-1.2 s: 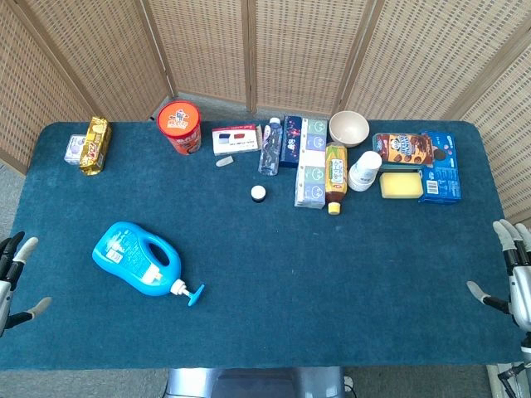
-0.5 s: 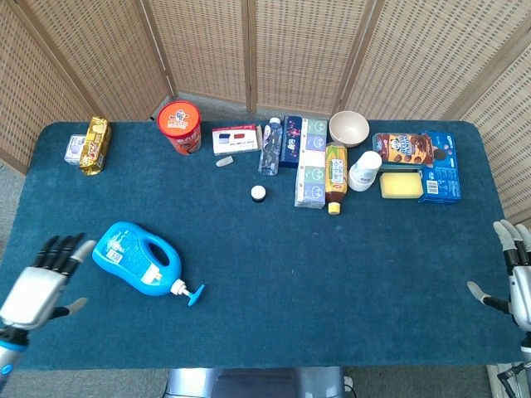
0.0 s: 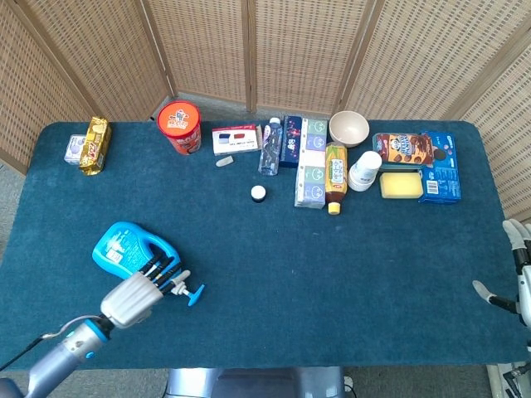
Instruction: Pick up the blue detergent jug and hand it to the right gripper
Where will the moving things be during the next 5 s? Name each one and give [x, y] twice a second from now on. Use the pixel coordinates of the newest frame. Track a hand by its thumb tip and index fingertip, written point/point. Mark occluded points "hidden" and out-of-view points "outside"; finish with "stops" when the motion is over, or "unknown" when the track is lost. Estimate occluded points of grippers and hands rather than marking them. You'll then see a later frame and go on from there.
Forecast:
blue detergent jug: [139, 260] [139, 260] [140, 259] [145, 260] [158, 269] [192, 287] [240, 296] [281, 293] [290, 258] [289, 258] [316, 256]
left robot hand: [151, 313]/[189, 272] [185, 300]/[215, 275] [190, 297]/[211, 282] [188, 293]/[205, 283] [186, 294]/[201, 280] [197, 302]/[209, 286] [236, 299]/[248, 289] [280, 284]/[288, 273] [295, 256]/[306, 244] [306, 243]/[315, 233] [320, 247]/[328, 235]
right robot hand: [474, 282]/[504, 221] [478, 281]/[511, 221] [478, 281]/[511, 221] [475, 282]/[508, 221] [463, 286]/[491, 224] [433, 291]/[451, 226] [410, 295]/[419, 226] [401, 302]/[403, 231] [394, 313]/[391, 235] [362, 287]/[359, 213] [337, 276]/[337, 203]

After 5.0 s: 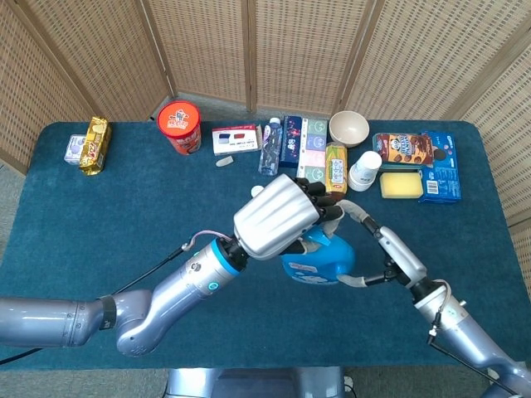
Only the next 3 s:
blue detergent jug: [317, 256] [309, 260] [314, 266] [324, 272] [331, 270] [342, 263] [358, 254]
left robot hand: [319, 246]/[328, 235] [329, 251]/[338, 240] [339, 252]/[345, 242] [338, 251]/[343, 238] [326, 251]/[344, 214] [284, 242]/[318, 161] [210, 222]/[227, 138]
right robot hand: [338, 277]/[338, 203] [335, 266]/[334, 204] [338, 268]/[337, 219] [343, 265]/[340, 227] [347, 261]/[339, 230] [358, 253]/[348, 224] [374, 245]/[367, 216]

